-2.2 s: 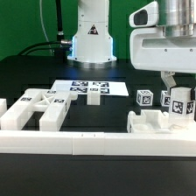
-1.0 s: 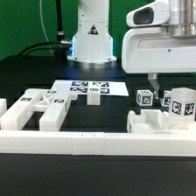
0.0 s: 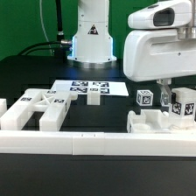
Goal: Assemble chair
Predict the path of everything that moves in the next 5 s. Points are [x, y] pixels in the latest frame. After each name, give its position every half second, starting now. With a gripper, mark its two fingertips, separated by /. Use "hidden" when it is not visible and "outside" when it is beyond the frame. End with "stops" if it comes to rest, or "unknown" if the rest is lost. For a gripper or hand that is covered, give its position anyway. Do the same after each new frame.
gripper: [170, 103]/outside [175, 102]/[190, 100] [174, 101]/[192, 102] [175, 100]/[190, 103] [176, 100]/[188, 104] [165, 100]/outside [163, 102]/outside [166, 103]/outside [174, 103]/outside [175, 103]/[192, 102] [175, 102]/[192, 104]

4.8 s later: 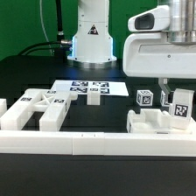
gripper: [174, 102]/[192, 103] [176, 102]/[191, 104] [182, 102]/[192, 106] [174, 100]/outside [165, 102]/outside [167, 103]/outside [168, 104]/outside [177, 103]/[190, 102] [174, 103]/[191, 103] [173, 102]/[190, 104] [173, 102]/[186, 105]

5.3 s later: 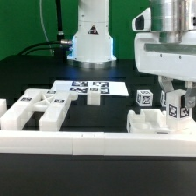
gripper: [173, 102]/[185, 105] [164, 102]/outside [161, 105]/outside [161, 108]/[191, 105] [168, 107]/[184, 106] [168, 107]/[186, 107] [169, 106]/[186, 108] [176, 104]/[188, 108] [171, 102]/[194, 109] [165, 103]/outside [159, 104]/outside

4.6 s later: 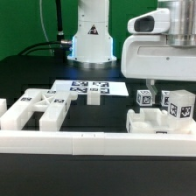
white tagged chair leg: [181, 111] [181, 111] [178, 111] [175, 111] [167, 111] [164, 111] stops
white chair seat: [159, 123] [159, 123] [157, 123] [155, 122] [147, 122] [144, 122] stops
gripper: [162, 103]/outside [159, 104]/outside [158, 105]/[194, 103] [167, 103]/[185, 104] [156, 102]/[173, 105] [133, 73]/[169, 75] [128, 73]/[166, 75] [102, 78]/[135, 79] [88, 83]/[120, 84] [83, 86]/[114, 88] [80, 88]/[109, 89]

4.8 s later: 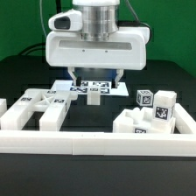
white tagged chair leg: [94, 95] [94, 95] [94, 95] [94, 95] [95, 95] [96, 95] [98, 87] [99, 82] stops
gripper: [81, 86]/[111, 87] [82, 87]/[111, 89] [83, 91]/[112, 90] [80, 92]/[108, 92] [83, 95]/[111, 95] [88, 97]/[106, 97] [90, 92]/[103, 92] [92, 80]/[106, 80] [93, 81]/[108, 81] [92, 83]/[107, 83] [93, 68]/[109, 68]

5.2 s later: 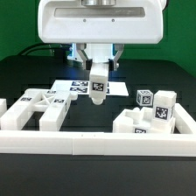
white tagged chair leg: [99, 83] [115, 86] [123, 87] [134, 91] [133, 93] [130, 95] [127, 97] [126, 100] [126, 102] stops
gripper: [92, 70]/[108, 70] [108, 70]/[125, 70] [116, 70]/[134, 70] [127, 73]/[144, 72] [127, 76]/[144, 75] [124, 77]/[141, 77] [122, 78]/[138, 79] [121, 84]/[137, 85] [120, 85]/[137, 86] [102, 74]/[140, 75] [96, 79]/[133, 80]

